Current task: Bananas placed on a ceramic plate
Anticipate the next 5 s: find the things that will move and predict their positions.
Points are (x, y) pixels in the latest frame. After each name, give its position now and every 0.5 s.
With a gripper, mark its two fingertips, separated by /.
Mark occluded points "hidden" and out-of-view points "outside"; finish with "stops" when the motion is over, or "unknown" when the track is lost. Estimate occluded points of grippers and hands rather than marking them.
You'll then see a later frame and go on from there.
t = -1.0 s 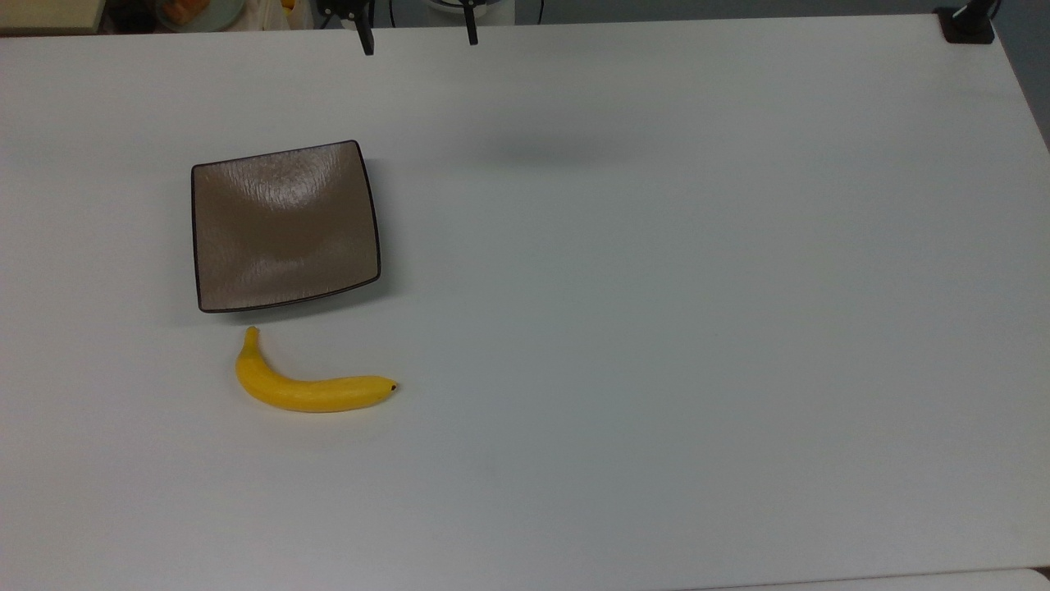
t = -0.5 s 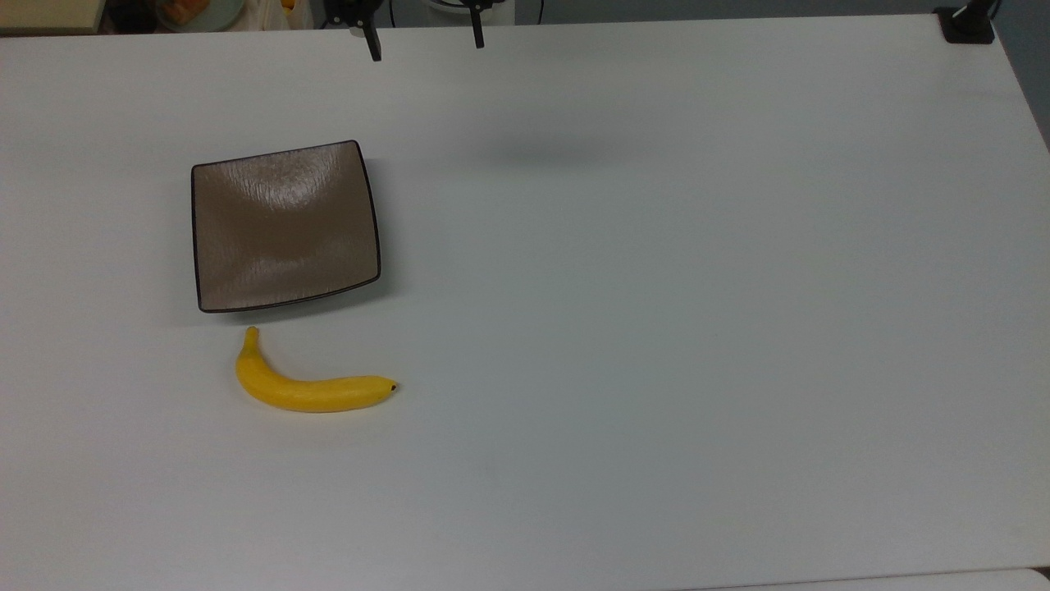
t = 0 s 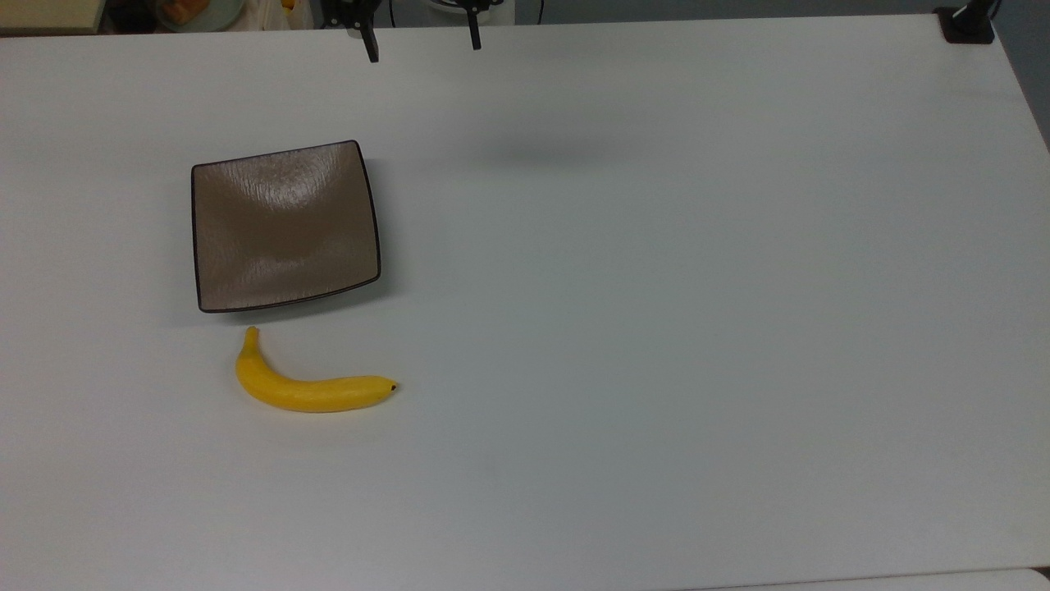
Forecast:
yellow banana: (305, 389) (305, 389) (305, 389) (305, 389) (305, 389) (305, 389) (305, 389) (305, 389) (302, 392) (297, 392) (277, 376)
gripper: (379, 57)/(471, 45) (371, 65)/(458, 73) (327, 92)/(383, 137) (298, 174)/(307, 237) (276, 250)/(258, 313) (280, 311)/(257, 371) (291, 343)/(269, 402) (293, 362)/(272, 418) (295, 381)/(283, 421) (291, 393)/(285, 414) (265, 390)/(258, 411)

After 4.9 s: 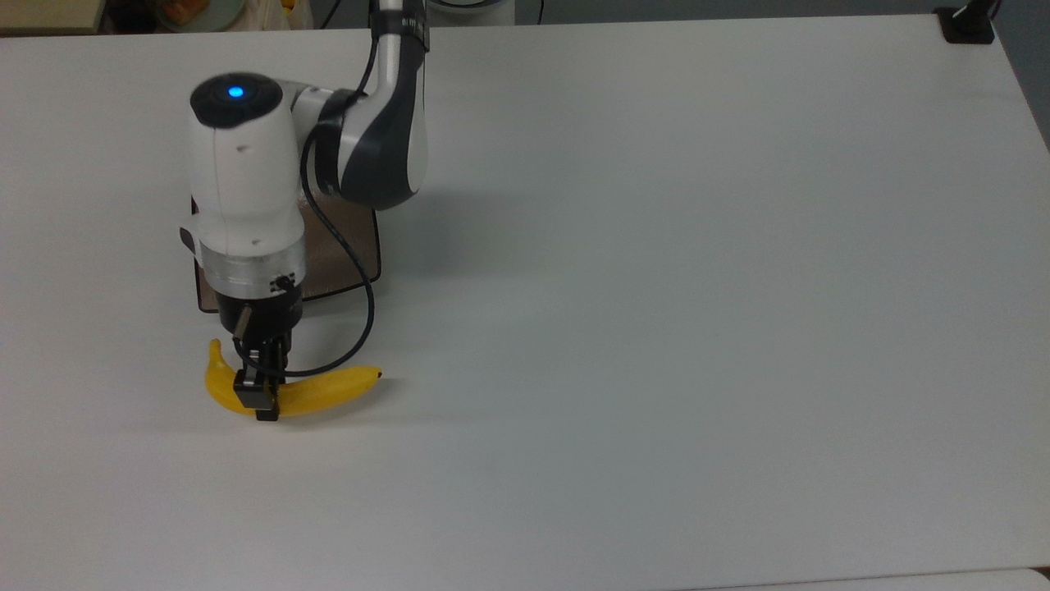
yellow banana: (281, 392) (264, 320) (299, 202) (308, 176) (297, 185) (276, 210) (275, 223) (276, 233) stops
gripper: (275, 395)/(268, 416) (254, 328)/(250, 350) (293, 209)/(307, 228) (312, 167)/(337, 179) (298, 170)/(322, 181) (275, 202)/(299, 213) (274, 214)/(297, 225) (273, 223)/(298, 235) (247, 204)/(312, 236) (278, 84)/(352, 117) outside/(418, 26)

